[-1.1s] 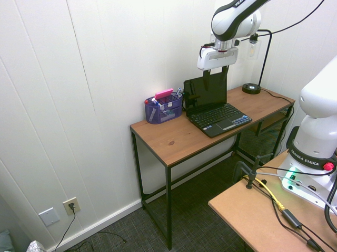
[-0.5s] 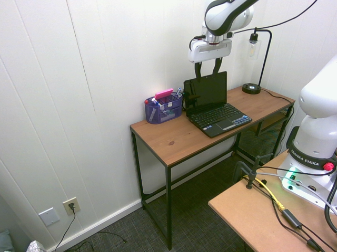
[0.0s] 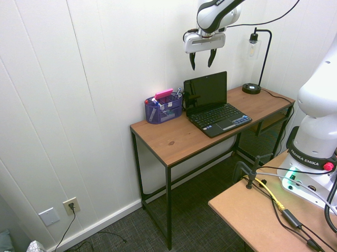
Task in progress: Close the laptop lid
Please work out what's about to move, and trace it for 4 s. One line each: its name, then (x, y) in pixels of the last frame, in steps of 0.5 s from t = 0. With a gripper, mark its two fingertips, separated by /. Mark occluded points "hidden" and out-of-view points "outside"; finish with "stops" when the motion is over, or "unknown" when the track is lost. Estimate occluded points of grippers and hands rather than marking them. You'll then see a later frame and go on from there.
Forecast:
black laptop: (213, 106) (213, 106) (213, 106) (213, 106) (214, 106) (214, 106) (215, 107) (218, 114) (220, 119)
robot gripper: (194, 70)/(209, 67) (193, 71)/(208, 69) (195, 77)/(209, 75) (195, 80)/(205, 78) (198, 82)/(206, 80) (202, 83)/(207, 83) (206, 87)/(208, 87) (214, 105)/(216, 105) (220, 119)/(222, 118)

